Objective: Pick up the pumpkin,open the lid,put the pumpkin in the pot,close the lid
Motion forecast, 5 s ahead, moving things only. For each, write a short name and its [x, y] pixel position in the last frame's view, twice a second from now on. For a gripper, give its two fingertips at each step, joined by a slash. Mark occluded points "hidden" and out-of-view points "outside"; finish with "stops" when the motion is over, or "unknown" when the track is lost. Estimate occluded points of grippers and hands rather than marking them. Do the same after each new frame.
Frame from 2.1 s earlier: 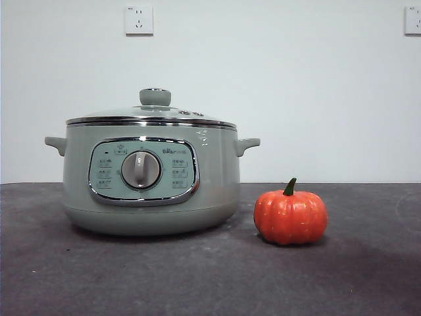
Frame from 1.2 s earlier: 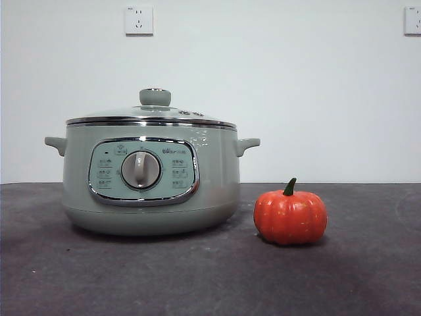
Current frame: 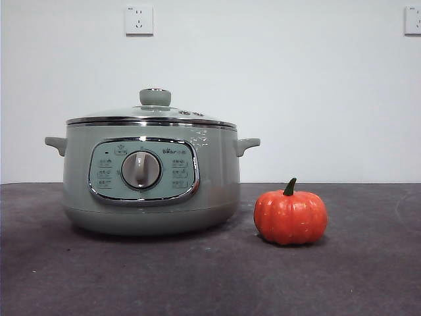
orange toy pumpkin: [290, 216] [290, 216] [290, 216] [290, 216] [291, 215] [295, 213] [328, 76] [362, 20] stops
left gripper: outside outside outside outside outside outside outside [119, 70]/[158, 47] [143, 105]/[181, 93] [143, 105]/[176, 96] [143, 100]/[168, 95]
right gripper: outside outside [381, 64]/[409, 85] [271, 149]/[325, 161] [256, 213]/[310, 208] [265, 212]/[314, 205] [298, 67]/[353, 71] [331, 1]/[389, 15] stops

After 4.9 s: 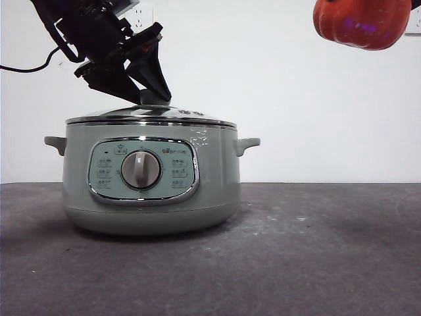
orange toy pumpkin: [362, 20] [357, 16] [273, 39] [165, 111] hidden hidden hidden hidden hidden hidden hidden
glass pot lid with green knob: [151, 112] [144, 86] [78, 2] hidden hidden hidden [78, 7] [128, 47] [148, 94] [151, 109] [151, 111]
left gripper: [144, 105]/[169, 99] [135, 72]/[162, 66] outside outside outside outside outside [119, 28]/[148, 22] [142, 79]/[168, 75] [145, 100]/[170, 96] [134, 87]/[163, 78]
right gripper: [330, 1]/[389, 15] [327, 0]/[385, 14] [246, 25]/[296, 43] [142, 104]/[185, 108] [141, 163]/[184, 162] [133, 163]/[189, 163] outside outside outside outside outside

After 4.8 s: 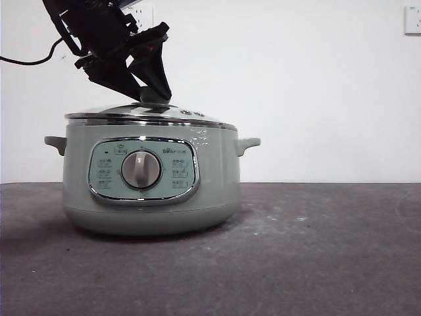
left gripper: [144, 103]/[169, 98] [121, 67]/[157, 53] [83, 10]/[127, 3] outside outside outside outside outside outside outside outside

